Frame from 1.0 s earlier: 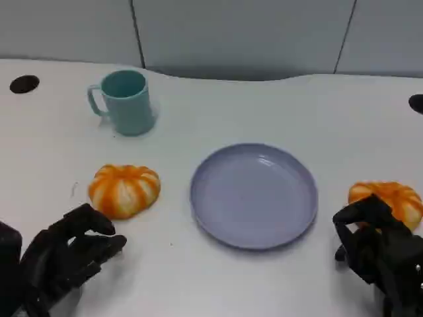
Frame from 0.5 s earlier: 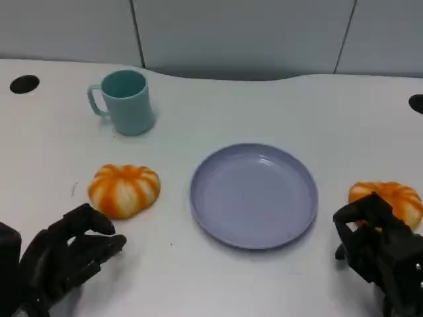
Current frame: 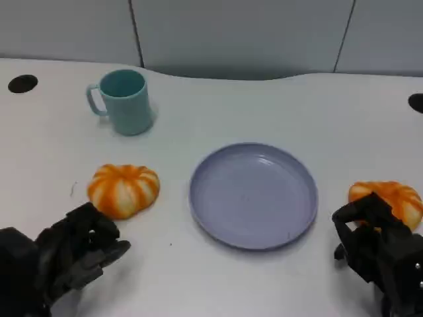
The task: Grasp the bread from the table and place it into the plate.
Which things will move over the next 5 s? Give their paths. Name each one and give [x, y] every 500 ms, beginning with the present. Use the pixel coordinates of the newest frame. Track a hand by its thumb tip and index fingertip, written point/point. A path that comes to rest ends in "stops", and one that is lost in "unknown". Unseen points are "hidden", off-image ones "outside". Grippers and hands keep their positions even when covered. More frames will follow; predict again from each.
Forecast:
orange-striped ring bread: [124, 191] [124, 191] [124, 191] [124, 191] [124, 190] [125, 189] [128, 177] [164, 130] [252, 141] [250, 166] [249, 204]
left black robot hand: [128, 245]/[117, 236] [123, 214]/[137, 152] [124, 199]/[136, 132] [133, 213]/[141, 153] [138, 222]/[143, 173] [133, 214]/[136, 176] [139, 200]/[134, 165] [178, 162]/[163, 120] [240, 174]/[254, 135] [239, 197]/[256, 157] [238, 191]/[267, 135]
right black robot hand: [338, 255]/[350, 249] [333, 253]/[346, 247] [331, 252]/[343, 247] [332, 253]/[344, 248] [334, 256]/[346, 250] [337, 259]/[348, 254] [336, 260]/[347, 253] [330, 256]/[341, 250] [334, 254]/[345, 248] stops

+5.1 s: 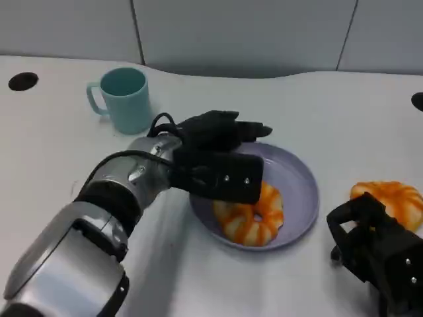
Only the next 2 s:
left black robot hand: [238, 190]/[270, 131] [192, 202]/[207, 157] [145, 213]/[143, 184] [135, 234]/[127, 217] [135, 253]/[122, 244]

